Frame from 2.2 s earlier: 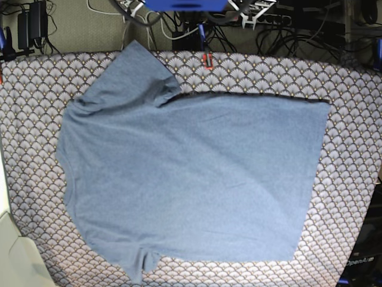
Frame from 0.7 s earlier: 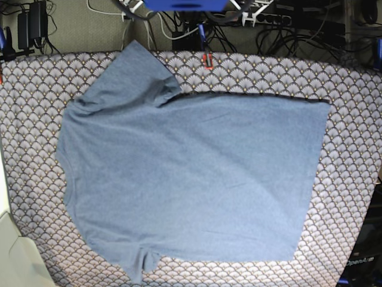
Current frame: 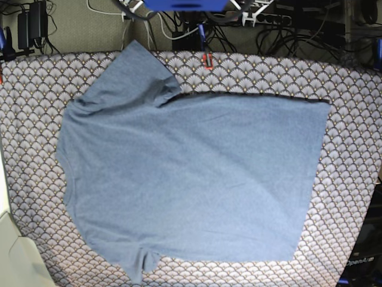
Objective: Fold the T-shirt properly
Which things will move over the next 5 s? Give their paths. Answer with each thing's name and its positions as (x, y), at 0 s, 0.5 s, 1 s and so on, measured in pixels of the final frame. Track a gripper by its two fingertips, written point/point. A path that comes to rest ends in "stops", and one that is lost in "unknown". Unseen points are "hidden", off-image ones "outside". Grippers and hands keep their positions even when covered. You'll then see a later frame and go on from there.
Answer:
robot's left gripper: outside outside (253, 2)/(253, 2) (259, 15)/(259, 15) (288, 39)/(288, 39) (330, 82)/(318, 84) (346, 94)/(335, 99) (348, 95)/(339, 101) (360, 92)/(351, 98) (360, 92)/(352, 99) (340, 98)/(333, 106)
robot's right gripper: outside outside outside (117, 3)/(116, 3) (103, 35)/(101, 35) (97, 84)/(82, 86) (108, 95)/(93, 94) (99, 92)/(86, 90) (109, 78)/(96, 76) (129, 72)/(116, 71) (123, 72)/(122, 72)

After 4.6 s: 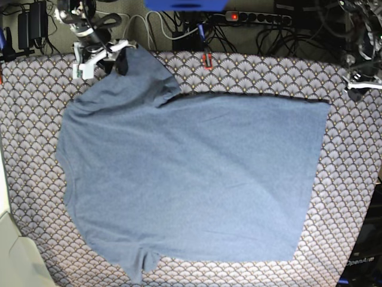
blue T-shirt: (184, 170) (184, 170) (184, 170) (184, 170) (184, 171) (183, 173) (183, 189) (184, 201) (184, 204) (185, 207) (185, 208)
robot's left gripper: (360, 93)/(352, 101) (336, 103)/(329, 111) (332, 107)/(325, 115) (325, 105)/(318, 113) (321, 111)/(321, 111) (323, 125)/(323, 125) (329, 161)/(328, 162) (319, 190)/(318, 191) (309, 208)/(308, 209) (312, 208)/(311, 209) (307, 219)/(306, 219)
robot's right gripper: (127, 71)/(118, 71) (123, 72)/(122, 72) (122, 72)/(120, 72) (121, 72)/(120, 72) (121, 74)/(120, 74) (103, 96)/(102, 96) (84, 144)/(82, 144) (83, 176)/(82, 176) (88, 192)/(87, 192) (92, 196)/(91, 196) (96, 207)/(95, 207)

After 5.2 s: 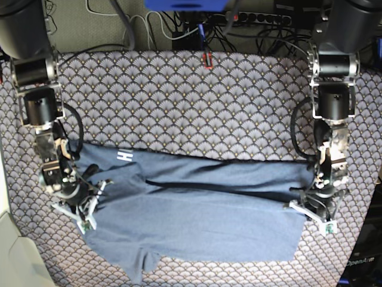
robot's left gripper: (308, 218)/(307, 219) (313, 219)/(304, 221) (323, 204)/(311, 206) (325, 172)/(314, 178) (319, 164)/(309, 170) (319, 172)/(308, 178) (311, 170)/(300, 176) (317, 167)/(307, 174) (311, 168)/(302, 175) (306, 170)/(305, 171) (310, 171)/(309, 172)
robot's right gripper: (96, 208)/(95, 209) (98, 211)/(96, 211) (95, 209)/(82, 214) (97, 177)/(83, 183) (96, 171)/(82, 178) (97, 170)/(82, 177) (96, 167)/(82, 174) (95, 167)/(81, 174) (91, 166)/(77, 173) (75, 166)/(60, 170) (68, 155)/(55, 155)

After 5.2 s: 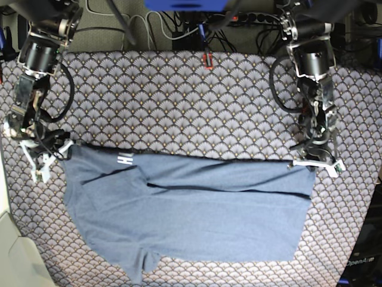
blue T-shirt: (184, 208) (184, 208) (186, 198) (188, 180) (189, 164) (189, 150) (190, 143) stops
robot's left gripper: (310, 170)/(309, 171) (310, 170)/(309, 170) (314, 162)/(313, 163) (318, 145)/(317, 145) (336, 117)/(335, 117) (333, 97)/(332, 97) (334, 92)/(333, 92) (334, 87)/(332, 87) (345, 82)/(326, 90) (375, 91)/(359, 103) (366, 153)/(349, 166)
robot's right gripper: (70, 156)/(57, 156) (72, 150)/(60, 149) (68, 145)/(67, 145) (68, 122)/(66, 123) (54, 99)/(53, 100) (57, 81)/(55, 81) (57, 80)/(55, 81) (58, 79)/(53, 81) (45, 78)/(31, 83) (30, 108)/(16, 111) (59, 167)/(45, 171)

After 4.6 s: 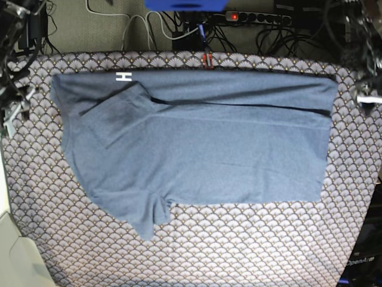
robot's left gripper: (378, 103)/(363, 115) (360, 162)/(343, 173) (340, 180)/(322, 190) (342, 182)/(324, 192) (341, 182)/(323, 192) (344, 191)/(326, 201) (346, 187)/(329, 199) (337, 191)/(318, 199) (335, 187)/(316, 195) (326, 182)/(307, 189) (318, 185)/(317, 185)
robot's right gripper: (29, 117)/(15, 121) (69, 179)/(56, 184) (101, 193)/(89, 197) (94, 197)/(81, 200) (95, 191)/(82, 193) (94, 190)/(92, 191) (91, 192)/(90, 192) stops

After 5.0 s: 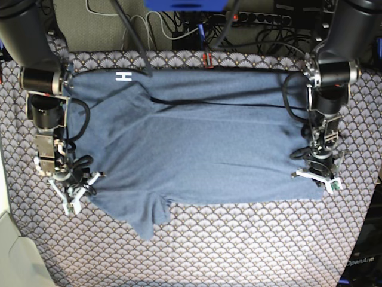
blue T-shirt: (190, 141) (189, 139) (189, 136) (189, 127) (189, 118) (189, 111) (189, 108) stops
robot's left gripper: (318, 185)/(317, 185) (318, 193)/(317, 193) (319, 175)/(318, 176) (335, 163)/(334, 163) (330, 160)/(330, 161) (335, 134)/(334, 134) (335, 131)/(334, 132) (333, 120)/(327, 123) (337, 116)/(328, 122) stops
robot's right gripper: (91, 191)/(90, 191) (84, 190)/(83, 190) (81, 173)/(79, 173) (74, 153)/(73, 153) (64, 132)/(63, 133) (67, 115)/(66, 116) (66, 105)/(64, 105) (64, 96)/(63, 96) (72, 83)/(59, 91) (50, 116)/(35, 124) (105, 152)/(91, 161)

